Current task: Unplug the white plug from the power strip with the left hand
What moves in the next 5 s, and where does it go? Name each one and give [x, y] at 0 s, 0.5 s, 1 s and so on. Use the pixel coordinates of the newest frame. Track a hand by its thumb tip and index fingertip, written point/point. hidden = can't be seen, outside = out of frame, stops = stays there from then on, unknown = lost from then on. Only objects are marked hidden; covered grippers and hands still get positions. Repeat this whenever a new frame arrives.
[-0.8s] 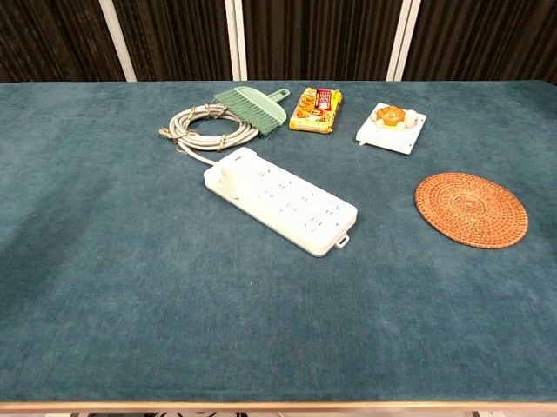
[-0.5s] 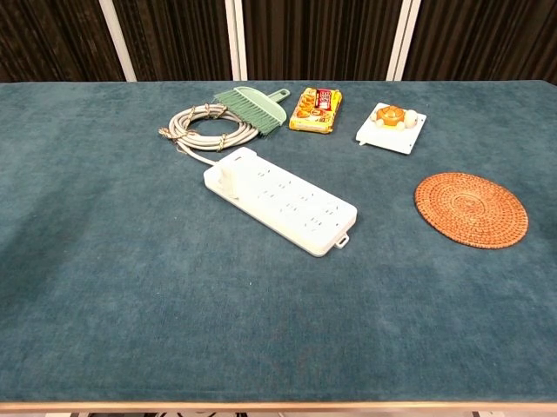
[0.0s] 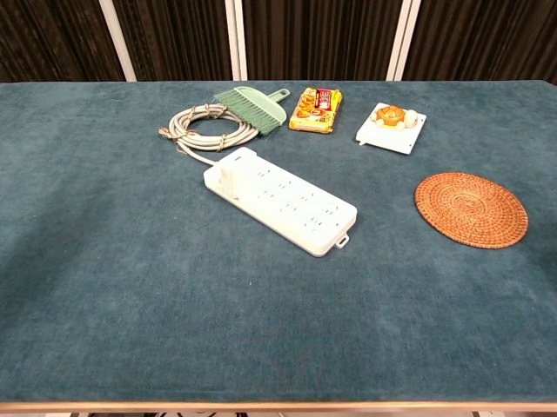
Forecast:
white plug: [238, 174] [238, 174] [238, 174] [238, 174] [238, 174] [238, 174] [238, 174] [238, 174] [239, 174] [240, 174] [237, 163]
left robot hand: outside outside [133, 168]/[180, 51] [190, 180]/[242, 80] [207, 194]/[262, 106] [212, 205]/[265, 123] [221, 205]/[270, 130] [228, 203]/[270, 145] [234, 203]/[263, 165] [237, 202]/[260, 170] [235, 192]/[259, 158]
right robot hand: outside outside [416, 241]/[353, 193] [372, 239]/[320, 200] [363, 249]/[313, 211] [358, 257]/[309, 218] [356, 260]/[308, 222] [357, 260]/[308, 223] [359, 261]/[310, 223] [360, 262]/[311, 224] [358, 267]/[309, 226]

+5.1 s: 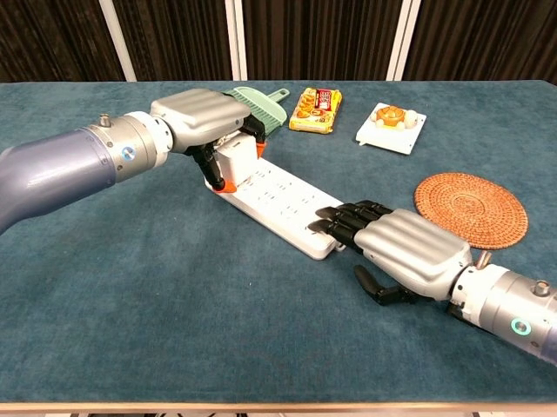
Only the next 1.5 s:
white plug: [237, 160] [227, 139] [169, 139] [114, 191]
left robot hand: [234, 189]/[259, 155] [226, 169]/[248, 133] [171, 166]/[194, 123] [117, 196]/[149, 137]
right robot hand: [357, 268]/[308, 227] [361, 258]/[312, 215] [405, 193]/[355, 145] [509, 116]/[457, 57]

